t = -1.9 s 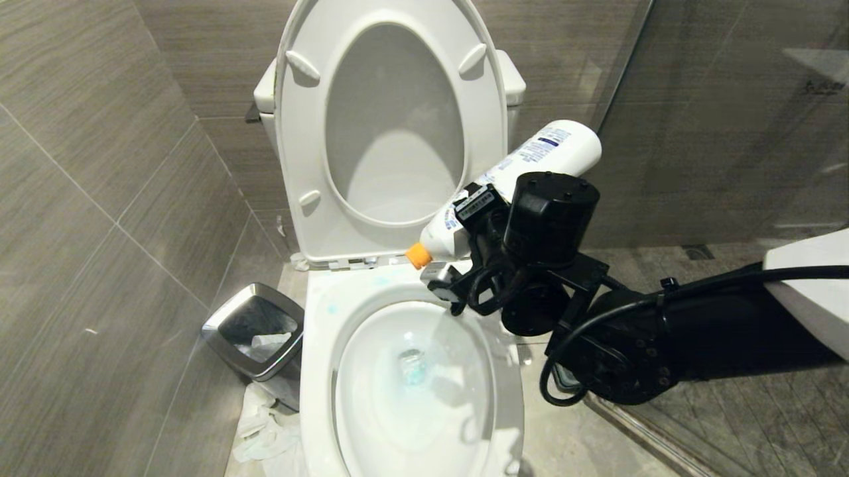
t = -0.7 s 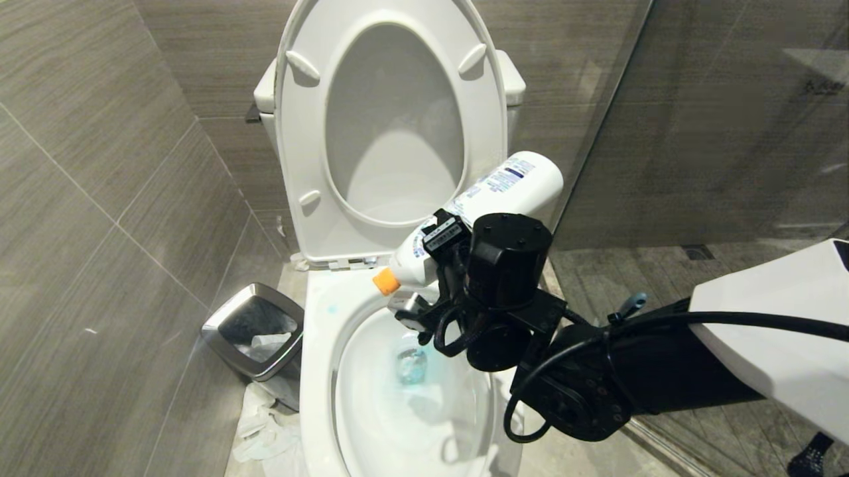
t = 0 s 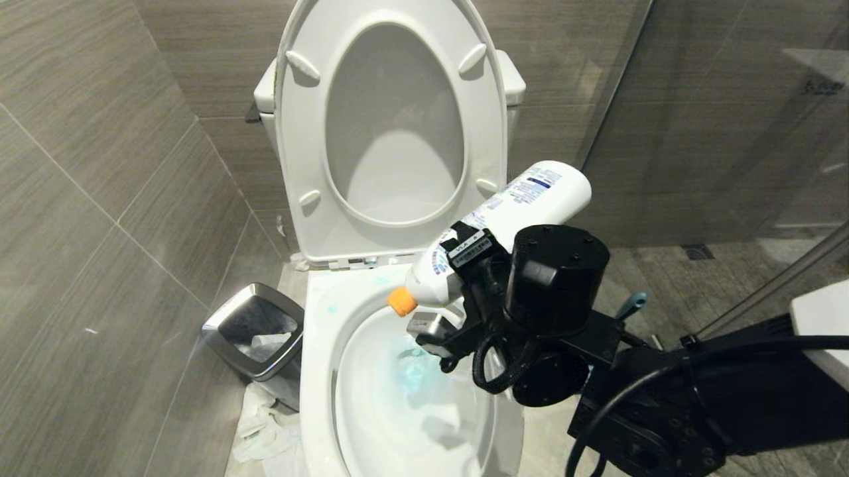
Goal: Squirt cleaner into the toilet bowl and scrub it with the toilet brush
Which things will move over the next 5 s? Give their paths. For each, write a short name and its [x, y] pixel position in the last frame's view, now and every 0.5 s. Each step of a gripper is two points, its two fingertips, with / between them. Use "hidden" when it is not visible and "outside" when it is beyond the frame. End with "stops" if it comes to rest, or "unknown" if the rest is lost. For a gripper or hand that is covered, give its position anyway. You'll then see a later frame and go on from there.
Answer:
white cleaner bottle with orange cap: [497, 233] [487, 219] [477, 204] [466, 190] [448, 175] [483, 150] [580, 145] [634, 154] [645, 170] [627, 170] [608, 189]
robot's right gripper: [482, 249]/[465, 226] [493, 247]/[480, 221] [484, 227]/[485, 196] [465, 198]/[479, 167] [437, 172]/[459, 140] [458, 160]/[491, 137] [568, 121]/[606, 111] [619, 144]/[658, 136] [625, 167]/[659, 161] [610, 167]/[641, 162] [592, 185]/[620, 179]

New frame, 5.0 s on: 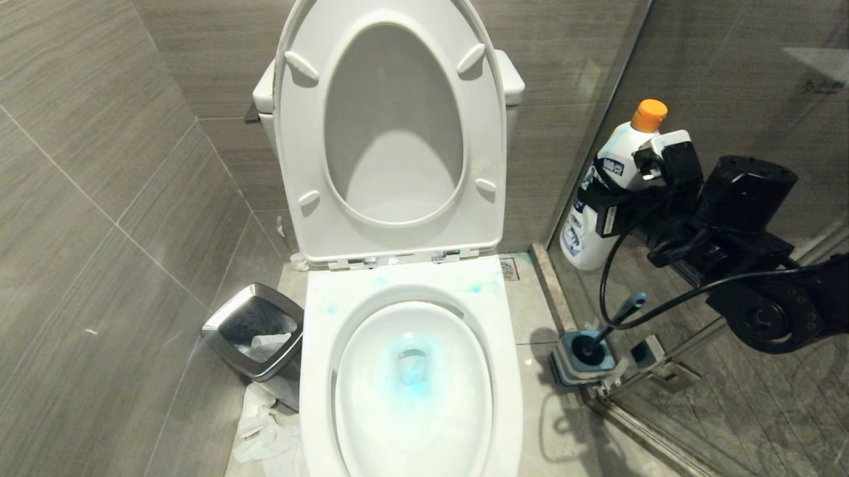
white cleaner bottle with orange cap: [608, 189] [586, 203] [582, 209] [580, 207] [578, 201] [576, 195] [574, 187] [571, 179] [566, 173] [556, 178] [549, 181]
blue toilet brush with dark bristles: [608, 331] [608, 331] [613, 326] [626, 315] [643, 302] [660, 288] [686, 274] [718, 264] [736, 258] stops
robot's right gripper: [592, 185]/[620, 179] [573, 197]/[599, 191] [569, 205]/[593, 199] [570, 208]/[594, 202] [571, 206]/[595, 200] [566, 200]/[590, 195] [561, 184]/[585, 178] [557, 176]/[581, 170] [553, 167]/[578, 161] [540, 163]/[563, 157] [535, 169]/[557, 164]

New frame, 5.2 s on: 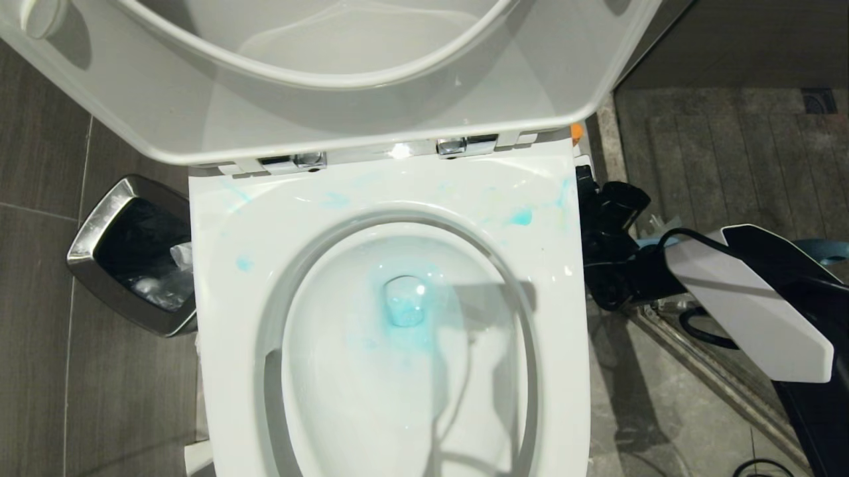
robot's right gripper: [536, 174]/[557, 169] [538, 185]/[559, 180] [536, 186]/[557, 181] [535, 191]/[555, 186] [536, 192]/[557, 187] [536, 187]/[556, 183] [534, 178]/[555, 174] [531, 178]/[551, 174] [532, 176]/[553, 172] [537, 169]/[557, 165] [533, 167]/[554, 163]

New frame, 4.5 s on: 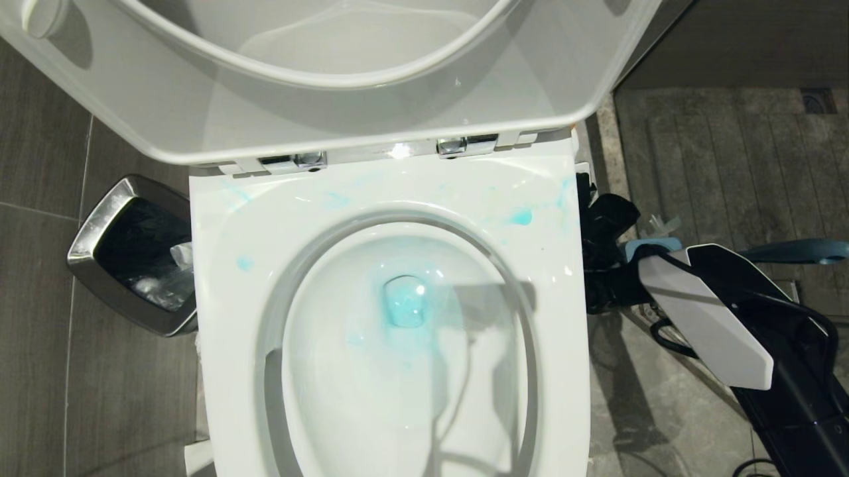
robot's right gripper: [537, 168]/[558, 164] [533, 167]/[554, 164] [526, 171]/[546, 167] [524, 175]/[549, 170] [519, 173]/[562, 165] [522, 205]/[571, 193] [574, 200]/[603, 195] [628, 206]/[630, 206] [640, 263]/[641, 263] [616, 318]/[617, 318] [668, 322]/[669, 322]

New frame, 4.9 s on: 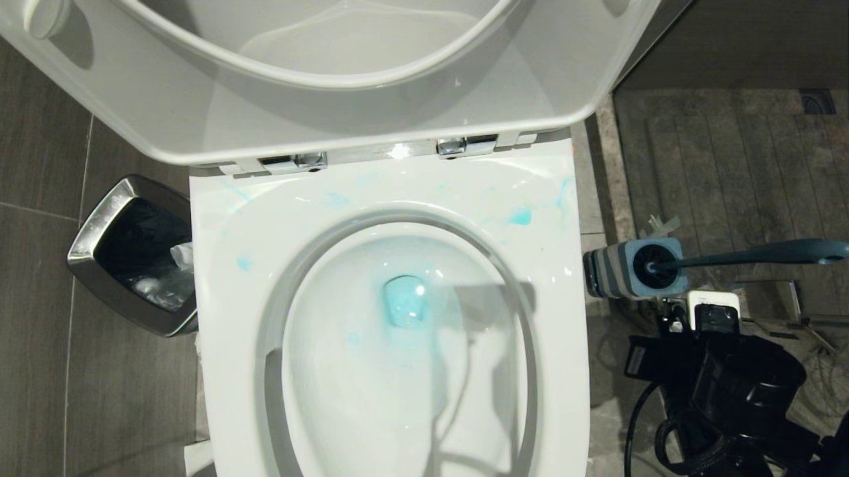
blue toilet brush with dark bristles: [736, 258] [736, 258] [736, 258] [736, 258] [736, 255] [735, 248] [728, 239] [725, 230] [743, 230] [760, 225] [767, 200]
robot's right gripper: [660, 323]/[662, 323] [685, 307]/[703, 309] [664, 296]/[720, 293] [668, 290]/[742, 285] [678, 267]/[754, 253] [676, 243]/[754, 226] [693, 225]/[736, 215] [713, 220]/[725, 217] [731, 228]/[744, 225] [764, 213]/[777, 211] [814, 166]/[828, 164]

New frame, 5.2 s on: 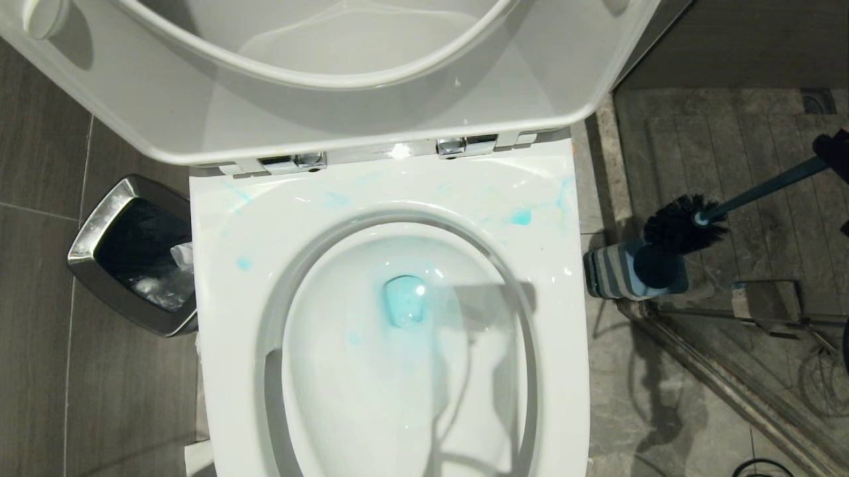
white cleaner bottle with orange cap: hidden hidden [541, 195] [535, 207] [525, 227] [514, 246] [509, 264] [505, 278] hidden [504, 282] [504, 282]
blue toilet brush with dark bristles: [769, 187] [770, 163] [772, 139] [775, 126] [780, 119] [784, 111] [734, 123] [628, 138] [493, 186] [414, 246] [395, 289]
robot's right gripper: [826, 143]/[840, 141] [846, 70]/outside outside outside outside outside [823, 17]/[838, 13] [631, 100]/[644, 95] [477, 161]/[489, 157] [385, 231]/[395, 226] [380, 268]/[389, 263]

